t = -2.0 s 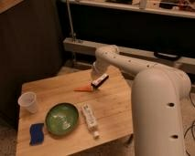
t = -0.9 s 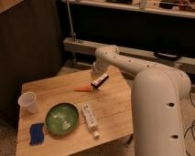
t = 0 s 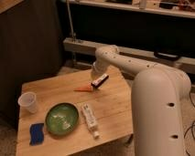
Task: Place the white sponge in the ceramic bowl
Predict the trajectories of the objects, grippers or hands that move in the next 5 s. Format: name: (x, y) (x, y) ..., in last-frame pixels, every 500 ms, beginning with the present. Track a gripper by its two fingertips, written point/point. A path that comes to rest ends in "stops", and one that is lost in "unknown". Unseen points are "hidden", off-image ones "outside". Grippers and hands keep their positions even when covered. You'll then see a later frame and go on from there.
robot's right gripper: (92, 78)/(94, 77) (92, 78)/(94, 77) (86, 81)/(88, 80) (74, 93)/(75, 92) (56, 108)/(59, 104) (36, 125)/(47, 110) (34, 128)/(47, 110) (27, 126)/(42, 111) (19, 129)/(36, 114) (22, 130)/(38, 116) (21, 132)/(38, 118)

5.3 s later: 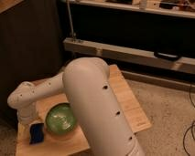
blue sponge: (37, 134) (37, 134) (37, 134) (37, 134) (37, 134) (37, 133) (37, 134) (37, 130) (36, 122) (46, 120) (58, 119)
robot's right gripper: (22, 134)/(39, 120) (22, 137)/(38, 123) (23, 139)/(40, 125) (24, 141)/(41, 127) (25, 141)/(42, 127) (28, 139)/(41, 129) (34, 134)/(36, 133) (34, 132)/(36, 131) (33, 121)/(35, 120) (44, 109)/(45, 108) (57, 112)/(58, 111)

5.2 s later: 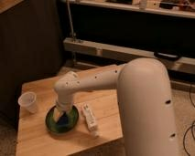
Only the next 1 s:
robot's right gripper: (60, 115)/(63, 113) (59, 119)/(72, 111) (54, 117)/(72, 105)

